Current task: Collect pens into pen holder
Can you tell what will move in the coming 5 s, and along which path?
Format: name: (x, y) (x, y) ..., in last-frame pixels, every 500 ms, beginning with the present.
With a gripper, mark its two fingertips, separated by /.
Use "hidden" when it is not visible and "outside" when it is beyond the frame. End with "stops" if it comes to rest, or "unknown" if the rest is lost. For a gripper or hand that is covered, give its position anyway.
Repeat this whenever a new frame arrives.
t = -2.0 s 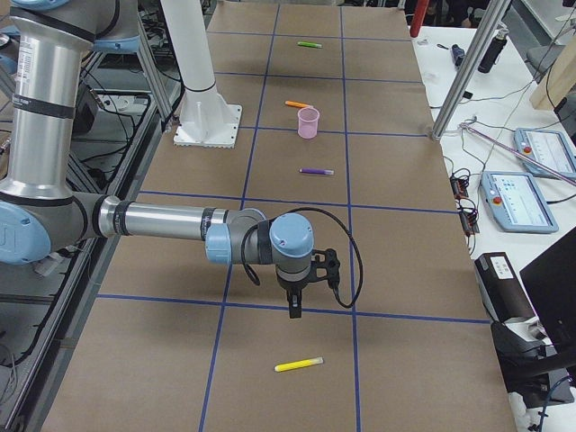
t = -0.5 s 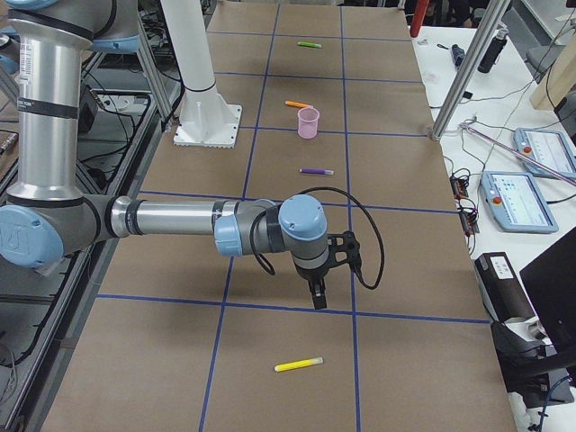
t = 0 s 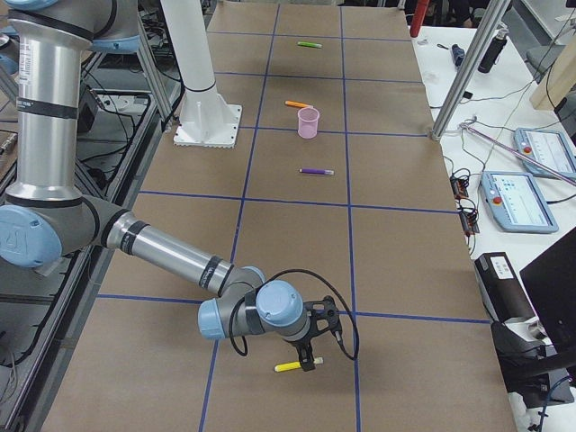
yellow pen: (299, 365) (299, 365) (299, 365) (299, 365) (299, 365) (299, 365) (299, 365) (299, 365) (300, 365) (328, 318) (358, 269)
robot's right gripper: (303, 325)/(311, 358) (296, 341)/(301, 375) (307, 345)/(312, 375) (306, 344)/(312, 369) (308, 353)/(312, 371) (308, 356)/(312, 370) (310, 355)/(314, 368) (311, 356)/(314, 366) (312, 358)/(313, 364) (328, 340)/(330, 346) (370, 273)/(372, 278)

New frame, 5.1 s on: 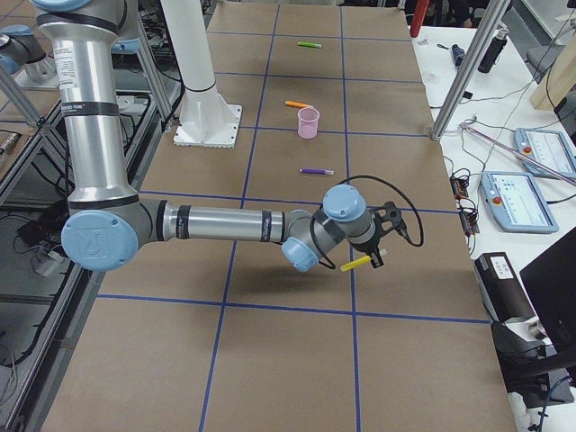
yellow pen: (364, 260) (352, 203) (340, 145) (328, 106) (316, 107) (309, 108) (308, 112) (308, 117) (308, 123) stops
robot's left gripper: outside outside outside/(336, 2) outside/(337, 4) outside/(337, 4) outside/(337, 4) outside/(337, 4) outside/(336, 7) (335, 7)/(330, 15) (323, 21)/(319, 29) (317, 36)/(313, 44)
robot's right gripper: (374, 255)/(377, 260) (368, 171)/(370, 176) (354, 118)/(356, 121) (333, 94)/(334, 97) (317, 97)/(318, 99) (313, 102)/(314, 104) (313, 96)/(316, 104) (316, 81)/(322, 97) (341, 100)/(346, 116) (358, 118)/(362, 137) (359, 120)/(364, 139)

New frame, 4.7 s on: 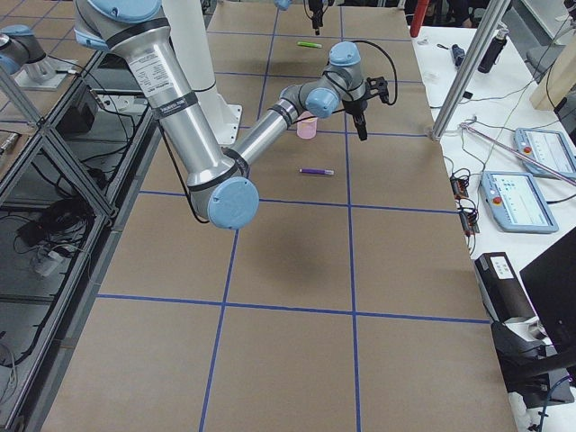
green pen: (310, 44) (310, 44) (310, 44) (311, 44) (313, 44) (318, 44) (338, 44) hidden hidden hidden hidden
robot's left gripper: (320, 28)/(316, 36) (315, 39)/(311, 46) (313, 44)/(311, 48) (314, 45)/(313, 49) (314, 47)/(314, 49) (322, 48)/(321, 49) (344, 48)/(341, 48) (336, 67)/(333, 67) (324, 90)/(321, 91) (318, 101)/(315, 102) (320, 103)/(311, 105)
robot's right gripper: (359, 120)/(363, 139) (359, 120)/(364, 139) (359, 120)/(364, 139) (359, 121)/(364, 140) (359, 121)/(364, 140) (358, 123)/(363, 142) (358, 125)/(363, 144) (356, 132)/(362, 151) stops

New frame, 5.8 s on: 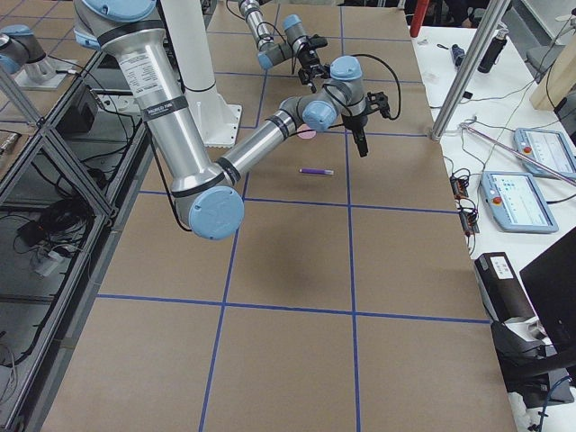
purple pen: (316, 171) (316, 171) (316, 171) (316, 171) (316, 171) (316, 170) (319, 166) (321, 156) (321, 131) (320, 106) (315, 111)
robot's left gripper: (332, 87)/(315, 92) (333, 54)/(319, 61) (334, 32)/(324, 39) (334, 29)/(324, 36) (334, 29)/(324, 36) (334, 30)/(324, 37) (334, 30)/(324, 37) (333, 32)/(323, 39) (331, 37)/(321, 44) stops
robot's right gripper: (357, 137)/(363, 155) (355, 136)/(359, 155) (337, 137)/(336, 155) (326, 151)/(324, 166) (326, 165)/(325, 176) (326, 170)/(326, 177) (326, 172)/(326, 174) (336, 152)/(336, 155) (340, 113)/(340, 116) (330, 99)/(330, 103) (325, 102)/(325, 105)

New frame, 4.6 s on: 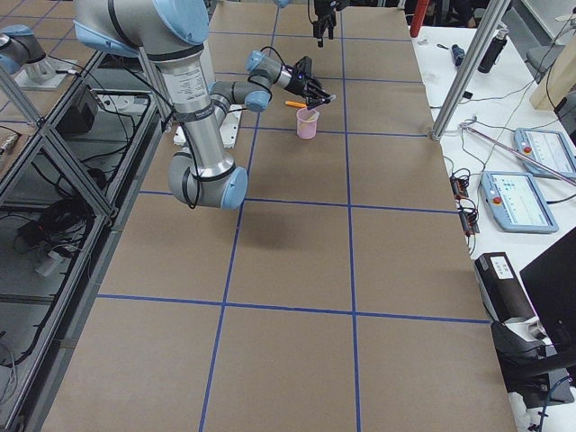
purple pen: (320, 103) (315, 112) (310, 120) (309, 121) (308, 123) (308, 124) hidden hidden hidden hidden hidden
robot's left gripper: (330, 40)/(320, 47) (329, 41)/(320, 48) (329, 41)/(319, 48) (326, 46)/(317, 53) (315, 65)/(309, 75) (311, 82)/(307, 93) (308, 94)/(303, 104) (304, 101)/(301, 108) stops
robot's right gripper: (330, 99)/(329, 102) (324, 102)/(324, 106) (321, 100)/(321, 108) (326, 90)/(325, 107) (345, 108)/(344, 125) (359, 126)/(362, 145) (363, 142)/(369, 161) (362, 147)/(369, 167) stops

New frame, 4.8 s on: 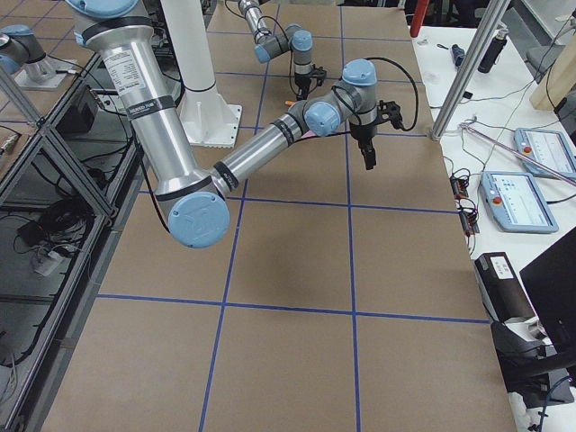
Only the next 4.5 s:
orange pen: (299, 104) (301, 101) (305, 100) (310, 100) (314, 99) hidden hidden hidden (308, 123) (308, 123)
robot's left gripper: (304, 105)/(302, 109) (306, 104)/(305, 106) (316, 96)/(314, 97) (321, 93)/(318, 93) (318, 99)/(315, 99) (315, 103)/(310, 104) (320, 99)/(304, 102) (327, 82)/(313, 86) (339, 47)/(327, 52) (342, 19)/(331, 26)
robot's right gripper: (362, 148)/(369, 168) (362, 148)/(369, 168) (362, 148)/(369, 168) (363, 148)/(370, 168) (363, 148)/(370, 168) (363, 148)/(370, 168) (364, 148)/(372, 169) (371, 166)/(380, 188) (364, 219)/(376, 244) (321, 274)/(330, 304)

